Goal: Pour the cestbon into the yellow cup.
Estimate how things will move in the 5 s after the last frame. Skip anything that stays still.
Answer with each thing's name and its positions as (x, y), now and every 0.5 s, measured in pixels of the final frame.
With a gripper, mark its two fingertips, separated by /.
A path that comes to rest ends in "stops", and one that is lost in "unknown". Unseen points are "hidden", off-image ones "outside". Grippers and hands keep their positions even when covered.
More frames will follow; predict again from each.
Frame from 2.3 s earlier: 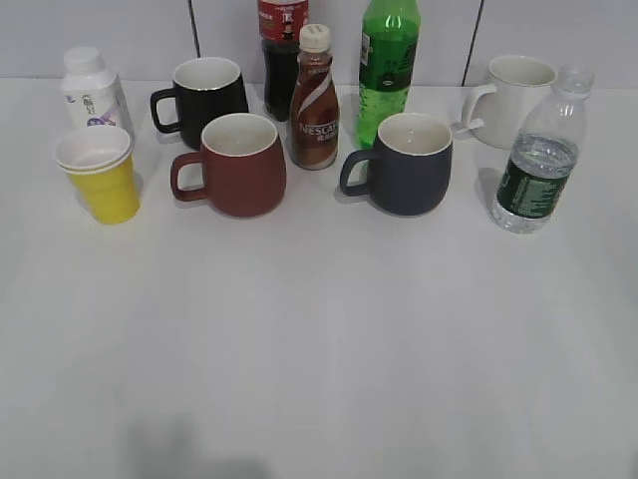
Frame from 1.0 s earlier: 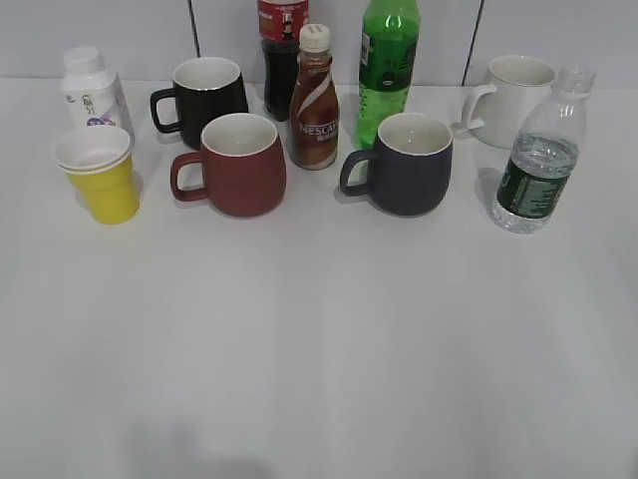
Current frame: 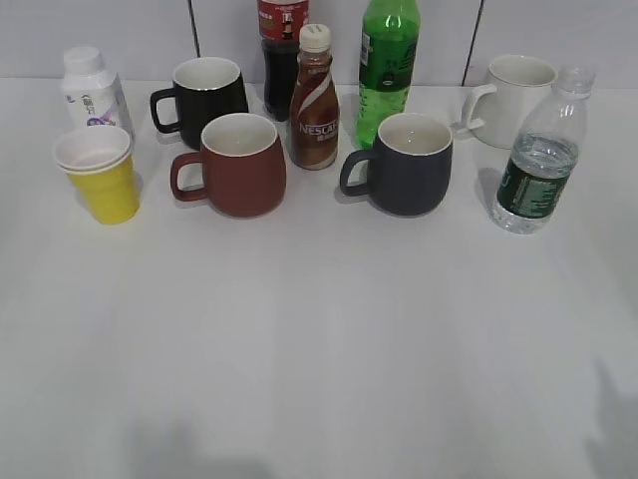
yellow paper cup: (100, 175) (100, 175) (100, 175) (100, 175) (100, 175) (100, 175) (101, 175) (99, 180) (89, 215) (131, 235) (203, 233)
robot's left gripper: outside outside outside outside/(46, 236) (33, 238)/(90, 246) (70, 200)/(123, 207) (101, 176)/(150, 183) (105, 183)/(138, 188) (98, 213)/(131, 224) (156, 233)/(182, 253) (221, 234)/(244, 260)
robot's right gripper: outside outside outside (626, 138)/outside (599, 119)/outside (604, 103)/outside (603, 103)/outside (582, 114)/outside (530, 174)/(595, 166) (495, 172)/(550, 165) (497, 162)/(536, 158)

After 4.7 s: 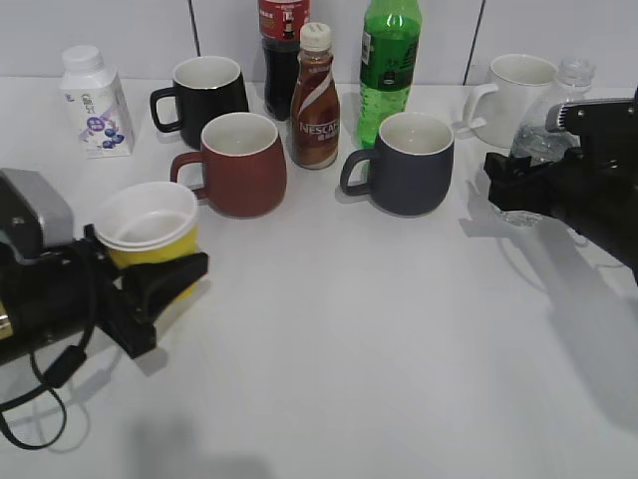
yellow paper cup: (150, 243) (244, 225) (325, 242) (355, 255) (360, 254) (363, 255) (361, 248) (347, 238) (310, 237) (296, 226) (306, 216)
clear water bottle with green label: (540, 148) (527, 154) (506, 124) (465, 133) (452, 144) (449, 150) (449, 140) (451, 89) (447, 23) (433, 30) (418, 63)
robot's left gripper: (173, 240)/(197, 262) (266, 222)/(289, 251) (343, 241)/(364, 269) (361, 258)/(382, 287) (364, 255)/(385, 285) (368, 254)/(389, 284) (369, 257)/(389, 288) (357, 238)/(378, 268) (312, 241)/(334, 266) (311, 226)/(332, 251) (316, 218)/(337, 243)
robot's right gripper: (492, 164)/(543, 159) (482, 169)/(521, 160) (453, 152)/(488, 122) (417, 170)/(440, 124) (429, 166)/(444, 116) (433, 165)/(442, 115) (433, 163)/(441, 113) (422, 140)/(447, 94) (406, 50)/(440, 6) (393, 67)/(424, 29) (388, 104)/(410, 58)

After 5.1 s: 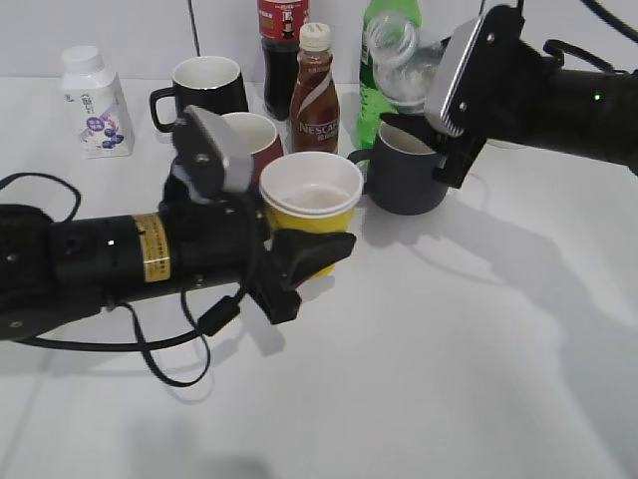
yellow paper cup: (310, 214) (327, 220) (345, 222) (346, 229) (350, 232) (354, 235) (357, 237) (357, 237) (357, 238) (357, 238) (351, 233)
clear water bottle with green label: (415, 72) (415, 96) (419, 110) (419, 119) (418, 121) (417, 124) (417, 126) (417, 125) (416, 124) (415, 121) (414, 110)
robot's left gripper: (324, 217)/(345, 243) (333, 227)/(354, 253) (350, 226)/(371, 253) (350, 233)/(371, 260) (359, 239)/(379, 268) stops
robot's right gripper: (390, 112)/(408, 64) (394, 121)/(402, 70) (401, 126)/(402, 76) (404, 126)/(401, 78) (405, 126)/(400, 78) (406, 125)/(399, 78) (406, 124)/(399, 78) (408, 121)/(400, 75) (409, 119)/(400, 74) (408, 114)/(399, 69) (407, 107)/(404, 58)

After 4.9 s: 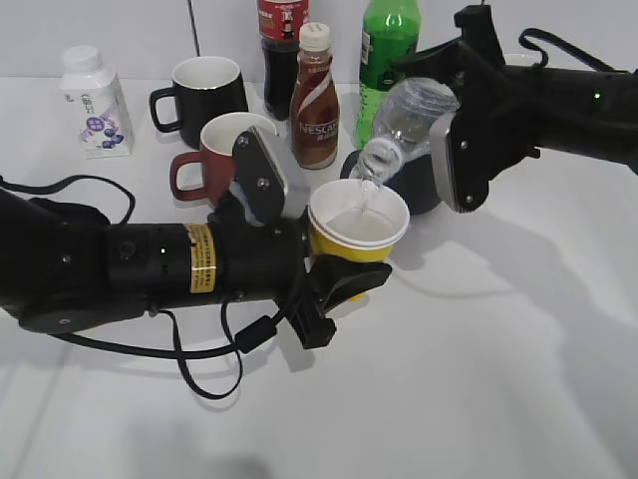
yellow paper cup: (357, 238) (332, 217) (266, 190) (159, 155) (92, 149) (81, 159) (103, 167) (108, 173) stops
clear water bottle with green label: (415, 119) (413, 83) (423, 47) (451, 37) (500, 67) (556, 110) (547, 131) (543, 138) (539, 143) (537, 148) (540, 149)
robot's left gripper: (362, 242)/(381, 272) (350, 222)/(371, 248) (286, 196)/(308, 217) (174, 151)/(199, 166) (102, 138)/(131, 150) (93, 165)/(122, 173) (117, 172)/(144, 179) (112, 180)/(151, 189) (96, 204)/(142, 214) (78, 209)/(126, 220) (57, 233)/(107, 245)
robot's right gripper: (408, 111)/(401, 65) (400, 106)/(409, 55) (385, 80)/(413, 39) (398, 53)/(434, 28) (470, 96)/(512, 84) (510, 128)/(555, 121) (502, 153)/(545, 147) (499, 155)/(541, 149) (493, 164)/(535, 158) (490, 169)/(548, 167) (507, 208)/(568, 205)

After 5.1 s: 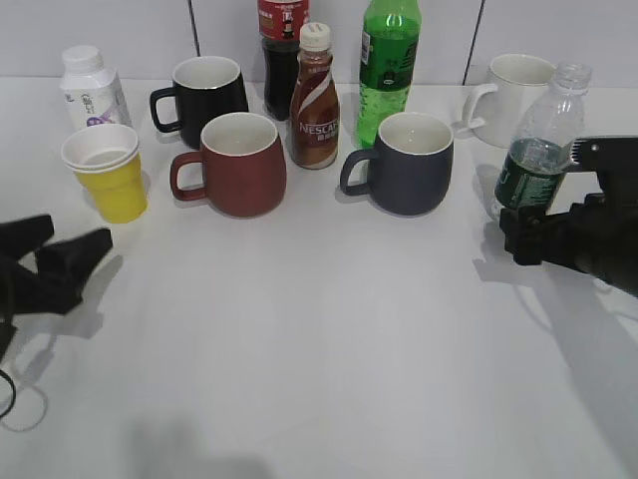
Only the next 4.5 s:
robot's left gripper: (50, 227)/(101, 238) (25, 191)/(78, 194) outside/(43, 184) outside outside outside outside outside outside outside
robot's right gripper: (509, 218)/(570, 215) (529, 260)/(591, 257) (560, 299)/(625, 293) outside outside outside outside outside stops

